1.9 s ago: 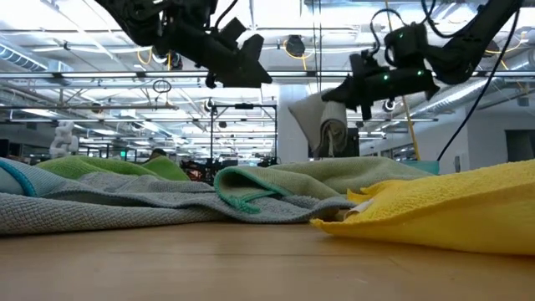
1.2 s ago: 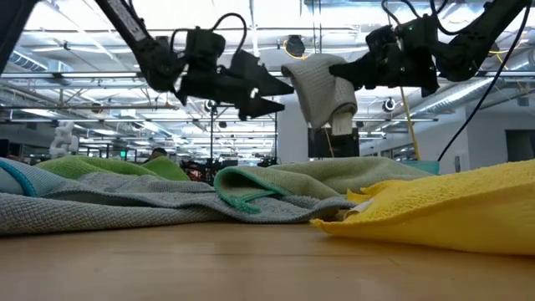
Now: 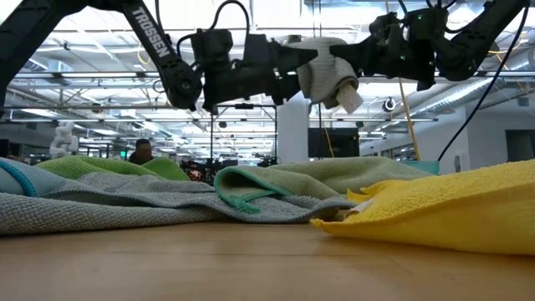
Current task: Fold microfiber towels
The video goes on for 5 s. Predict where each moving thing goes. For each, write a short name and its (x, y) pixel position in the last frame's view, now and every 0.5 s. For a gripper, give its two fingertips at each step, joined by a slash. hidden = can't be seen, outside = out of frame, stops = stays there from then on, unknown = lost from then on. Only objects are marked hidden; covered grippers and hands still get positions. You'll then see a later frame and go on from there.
folded gray towel with tag: (326, 71) (324, 76) (321, 90) (322, 108) (325, 120) (331, 145) (337, 156) (341, 165) hidden hidden hidden
robot's left gripper: (317, 75)/(317, 54) (318, 72)/(324, 57) (315, 85)/(316, 84) (315, 94)/(315, 94) (309, 110)/(311, 107) (293, 137)/(308, 128) (290, 111)/(302, 103) (293, 106)/(304, 99) (293, 106)/(304, 99) (295, 106)/(306, 100) (293, 99)/(304, 93)
robot's right gripper: (328, 49)/(327, 49) (326, 54)/(326, 54) (326, 71)/(325, 72) (325, 85)/(324, 92) (326, 102)/(326, 103) (332, 125)/(333, 126) (339, 145)/(339, 146) (340, 161)/(341, 163) (349, 161)/(357, 166) (337, 133)/(339, 134) (346, 175)/(346, 175)

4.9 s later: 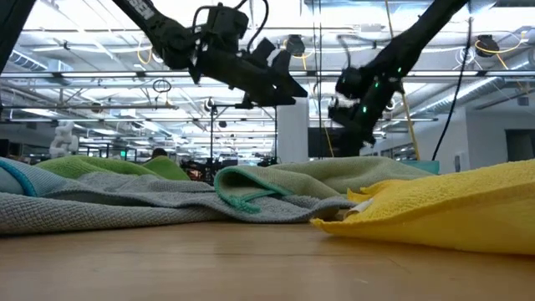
robot's left gripper: (295, 102)/(305, 95) (293, 101)/(304, 95) (292, 105)/(302, 99) (292, 105)/(302, 99) (292, 105)/(302, 99) (292, 104)/(302, 98) (291, 107)/(301, 102) (293, 105)/(303, 99) (297, 101)/(307, 94) (279, 128)/(289, 124) (275, 135)/(287, 130)
robot's right gripper: (341, 163)/(341, 163) (341, 168)/(341, 168) (357, 163)/(357, 163) (351, 187)/(351, 187) (351, 150)/(351, 150) (342, 182)/(342, 182) (338, 164)/(338, 164) (317, 181)/(317, 181) (313, 171)/(313, 171) (339, 122)/(339, 122) (373, 136)/(373, 136)

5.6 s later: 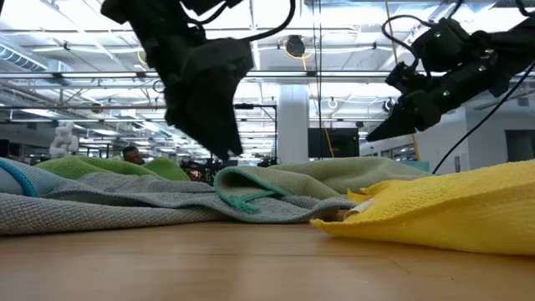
gray microfiber towel: (155, 203) (155, 203) (155, 203) (154, 203) (153, 203) (152, 204) (151, 194) (181, 149) (201, 139) (211, 134) (218, 131)
pale green towel with teal trim: (322, 182) (322, 182) (322, 182) (321, 182) (319, 182) (318, 183) (313, 184) (299, 182) (296, 182) stops
light blue towel with blue trim: (32, 182) (32, 182) (32, 182) (32, 182) (32, 182) (32, 182) (34, 180) (42, 188) stops
robot's left gripper: (226, 159)/(238, 154) (190, 172)/(205, 168) (165, 173)/(183, 167) (162, 173)/(183, 160) (173, 177)/(189, 178) (157, 186)/(168, 202) (175, 190)/(175, 191) (209, 100)/(209, 101) (219, 93)/(220, 94) (230, 88)/(230, 89) (240, 80)/(240, 81)
robot's right gripper: (367, 137)/(367, 137) (360, 115)/(360, 115) (372, 124)/(372, 124) (377, 120)/(377, 120) (376, 119)/(376, 119) (388, 130)/(388, 130) (372, 106)/(372, 106) (370, 103)/(369, 104) (337, 100)/(337, 109) (289, 107)/(291, 117) (283, 112)/(285, 122)

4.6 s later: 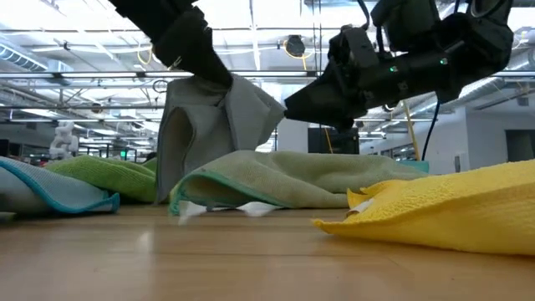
gray microfiber towel: (213, 133) (219, 130) (230, 121) (244, 110) (245, 106) (267, 119) (290, 131) (286, 121) (279, 116) (282, 123) (282, 125)
pale green towel with teal trim: (294, 181) (294, 181) (297, 183) (301, 186) (303, 187) stops
robot's left gripper: (235, 84)/(235, 84) (240, 80)/(240, 80) (242, 67)/(242, 68) (257, 47)/(258, 47) (255, 43)/(257, 44) (237, 73)/(239, 72) (238, 97)/(250, 96) (255, 63)/(270, 60) (259, 70)/(279, 72) (259, 71)/(276, 81) (265, 82)/(278, 89)
robot's right gripper: (283, 107)/(285, 116) (285, 110)/(286, 121) (289, 107)/(291, 123) (278, 114)/(283, 128) (263, 124)/(263, 126) (313, 55)/(313, 55) (327, 71)/(327, 72) (322, 57)/(322, 59) (308, 50)/(308, 51) (306, 62)/(306, 63) (307, 62)/(307, 63)

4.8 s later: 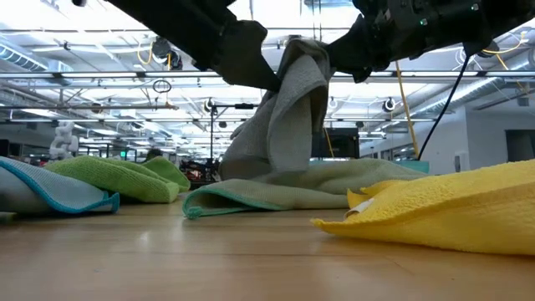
gray microfiber towel: (282, 124) (282, 126) (293, 142) (297, 138) (301, 134) (288, 113) (288, 113) (283, 115) (276, 137) (273, 146) (272, 150)
robot's left gripper: (262, 78)/(280, 87) (270, 86)/(272, 87) (266, 95)/(267, 96) (272, 94)/(273, 94) (288, 49)/(289, 49) (270, 6)/(271, 6) (270, 2)/(270, 2) (269, 13)/(269, 13) (260, 60)/(261, 60) (255, 70)/(256, 69) (267, 63)/(268, 62)
robot's right gripper: (307, 63)/(307, 63) (308, 63)/(308, 65) (339, 103)/(336, 110) (365, 97)/(357, 100) (363, 104)/(358, 103) (387, 133)/(379, 133) (384, 101)/(369, 109) (375, 109)/(357, 113) (328, 122)/(325, 106) (311, 135)/(309, 109) (279, 127)/(288, 115)

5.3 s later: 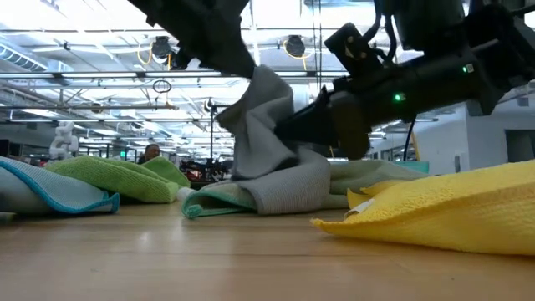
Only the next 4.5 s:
gray microfiber towel: (271, 153) (285, 146) (301, 139) (301, 140) (301, 140) (300, 141) (300, 142) (300, 143) (304, 144) (310, 146)
robot's left gripper: (259, 78)/(261, 77) (252, 88)/(253, 88) (258, 85)/(258, 85) (257, 86)/(258, 86) (257, 86)/(258, 86) (256, 88)/(257, 87) (256, 88)/(257, 88) (257, 89)/(257, 88) (256, 92)/(256, 92) (262, 90)/(265, 89)
robot's right gripper: (275, 135)/(278, 131) (319, 114)/(319, 114) (348, 96)/(347, 96) (359, 94)/(353, 96) (307, 128)/(308, 127) (316, 164)/(316, 147) (310, 163)/(310, 153) (316, 171)/(316, 170) (340, 123)/(340, 123) (373, 105)/(373, 105)

